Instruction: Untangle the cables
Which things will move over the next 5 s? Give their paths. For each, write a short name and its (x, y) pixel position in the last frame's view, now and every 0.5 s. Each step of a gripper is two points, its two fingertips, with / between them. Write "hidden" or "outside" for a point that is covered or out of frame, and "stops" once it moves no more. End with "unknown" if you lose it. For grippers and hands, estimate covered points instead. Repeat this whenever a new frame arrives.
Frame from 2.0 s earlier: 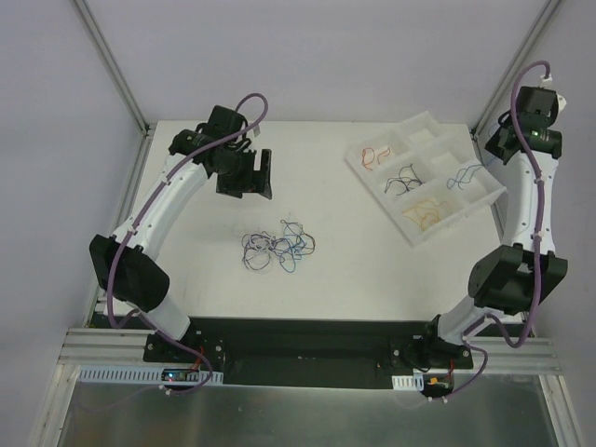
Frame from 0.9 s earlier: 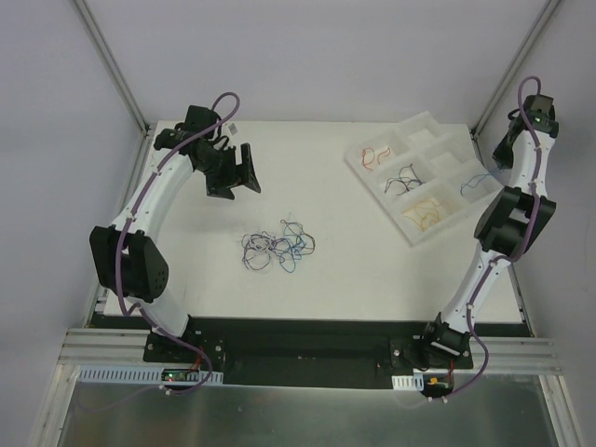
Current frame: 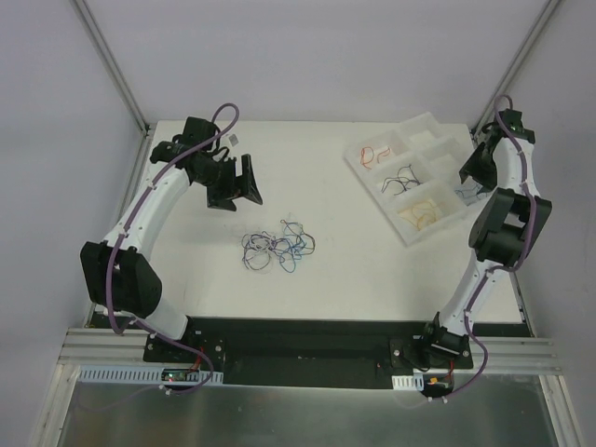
tangle of blue and purple cables: (279, 246) (279, 246) (279, 246) (279, 246) (284, 246) (290, 245) (294, 249) (292, 255) stops
white cable: (271, 246) (271, 246) (271, 246) (271, 246) (277, 244) (284, 240) (285, 229) (280, 206) (291, 152) (298, 147) (302, 142)
white cable: (265, 248) (265, 248) (265, 248) (265, 248) (271, 248) (279, 247) (285, 248) (281, 254) stops
robot's left gripper: (237, 208)/(262, 202) (241, 240)/(259, 236) (250, 247)/(259, 244) (239, 263)/(249, 258) (238, 262)/(249, 257) (259, 227)/(277, 222) (280, 228)/(297, 223) (283, 247)/(300, 241) (256, 241)/(274, 233) (270, 191)/(288, 190) (277, 186)/(296, 192)
robot's right gripper: (465, 184)/(479, 192) (383, 201)/(403, 205) (289, 242)/(302, 240) (263, 255)/(273, 255) (264, 251)/(264, 251) (280, 220)/(280, 220) (276, 208)/(276, 208) (267, 145)/(267, 145) (300, 75)/(300, 75) (312, 71)/(312, 71) (319, 69)/(319, 69)

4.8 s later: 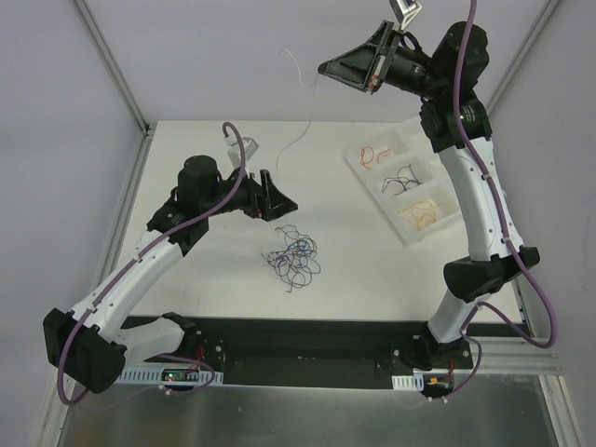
tangle of blue and purple cables: (293, 256) (293, 256) (291, 252) (284, 248) (277, 243) stops
white cable: (299, 141) (308, 145) (329, 105) (385, 102) (435, 102) (346, 151) (346, 225) (338, 236) (337, 238) (340, 240) (345, 242)
white cable: (278, 254) (278, 254) (281, 248) (274, 245) (267, 242) stops
robot's left gripper: (279, 197)/(297, 204) (301, 179)/(315, 185) (278, 232)/(282, 232) (245, 218)/(249, 217) (234, 210)/(242, 208) (232, 192)/(253, 184) (253, 200)/(272, 193) (264, 201)/(283, 194) (266, 198)/(285, 191) (270, 212)/(290, 206) (268, 210)/(288, 204)
robot's right gripper: (319, 68)/(319, 68) (321, 67)/(321, 67) outside outside (446, 9)/(446, 9) (379, 97)/(379, 97) (377, 172)/(377, 172) (352, 221)/(352, 221) (336, 225)/(346, 227) (326, 238)/(345, 236) (337, 245)/(349, 241)

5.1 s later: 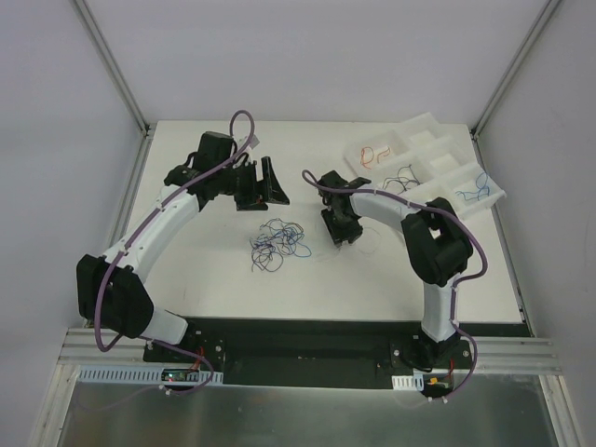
white cable: (346, 242) (349, 239) (337, 235) (349, 222) (351, 224) (353, 223) (353, 223) (352, 218) (382, 155) (416, 118) (431, 129)
robot's left gripper: (269, 207)/(289, 201) (263, 216)/(283, 210) (259, 215)/(279, 209) (262, 212)/(282, 206) (272, 203)/(291, 197) (269, 209)/(289, 203) (265, 216)/(284, 210) (263, 218)/(283, 211) (265, 218)/(286, 211) (255, 210)/(278, 210) (245, 204)/(268, 204)
robot's right gripper: (340, 246)/(349, 243) (346, 243)/(346, 243) (358, 203)/(358, 203) (366, 174)/(366, 174) (354, 229)/(359, 229) (335, 225)/(359, 226) (323, 223)/(349, 222) (335, 219)/(335, 219) (367, 142)/(367, 142) (418, 76)/(418, 76) (436, 105)/(436, 105)

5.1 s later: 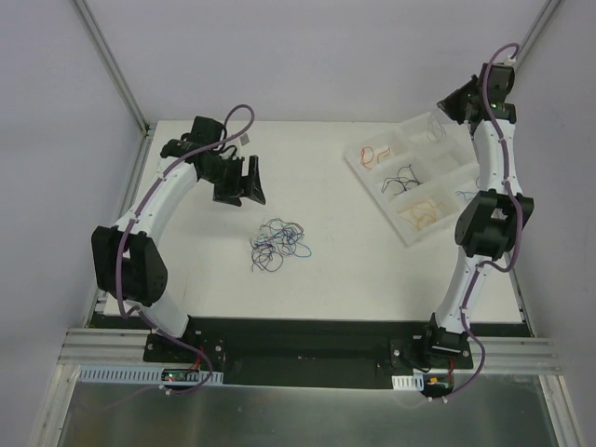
white cable: (435, 129) (444, 144) (452, 158) (459, 156) (465, 156) stops
white cable: (267, 242) (267, 242) (267, 242) (267, 242) (267, 242) (267, 242) (267, 242) (267, 243) (267, 244) (267, 247) (270, 229)
robot's left gripper: (242, 203)/(264, 201) (240, 200)/(261, 192) (242, 203)/(262, 194) (260, 211)/(281, 206) (260, 222)/(280, 218) (256, 245)/(272, 240) (256, 241)/(269, 236) (235, 249)/(250, 240) (238, 245)/(252, 236) (237, 237)/(256, 226) (253, 223)/(273, 214)
robot's right gripper: (441, 104)/(441, 104) (445, 118)/(445, 118) (448, 150)/(448, 150) (438, 144)/(451, 157) (378, 162)/(400, 171) (306, 245)/(318, 245) (281, 239)/(291, 238) (273, 246)/(279, 245) (273, 249)/(275, 249) (271, 252)/(271, 252) (272, 198)/(272, 198)

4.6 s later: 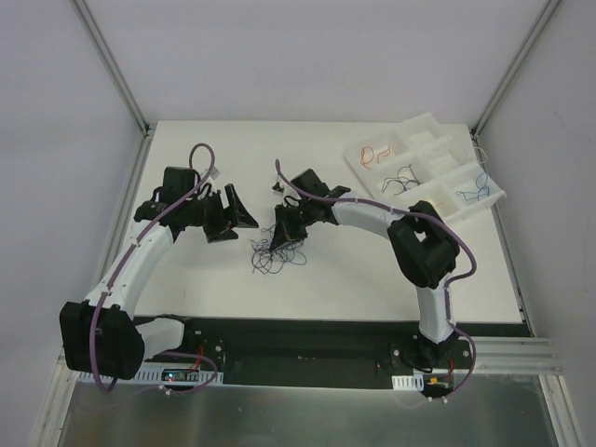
tangle of blue and purple cables: (276, 250) (273, 238) stops
white cable: (267, 248) (271, 227) (271, 192) (306, 141) (349, 114) (391, 118) (433, 129) (467, 132) (487, 120) (463, 148) (451, 158)
robot's left gripper: (239, 235)/(257, 224) (254, 222)/(274, 213) (264, 225)/(284, 210) (258, 241)/(278, 227) (250, 238)/(273, 225) (249, 208)/(272, 196) (252, 208)/(276, 198) (251, 200)/(275, 190) (245, 198)/(268, 187) (242, 202)/(265, 191) (241, 203)/(264, 192)
robot's right gripper: (271, 250)/(271, 250) (271, 197)/(271, 197) (265, 175)/(265, 175) (325, 69)/(325, 69) (362, 50)/(362, 50) (401, 56)/(401, 56) (466, 79)/(466, 79) (491, 69)/(491, 69) (504, 54)/(504, 54) (471, 115)/(471, 115) (445, 148)/(445, 148)

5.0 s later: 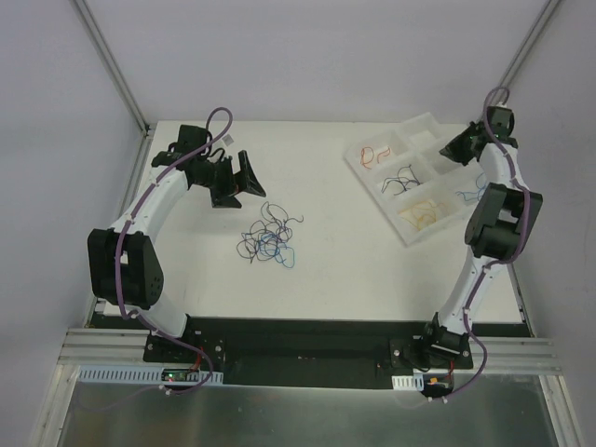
white cable: (467, 156) (467, 156) (467, 156) (467, 156) (465, 156) (458, 158) (449, 159) stops
robot's left gripper: (241, 204)/(264, 193) (241, 209)/(264, 198) (242, 219)/(265, 207) (240, 233)/(263, 221) (242, 234)/(264, 222) (244, 226)/(267, 214) (244, 223)/(267, 212) (244, 221)/(267, 210) (240, 218)/(264, 207) (237, 242)/(258, 231) (240, 252)/(260, 240)
robot's right gripper: (443, 152)/(443, 152) (443, 149)/(453, 158) (475, 120)/(493, 136) (465, 141)/(478, 152) (464, 142)/(464, 142) (456, 135)/(456, 135) (437, 157)/(437, 157) (436, 145)/(439, 149) (440, 129)/(451, 139) (304, 215)/(318, 217) (290, 258)/(302, 258)

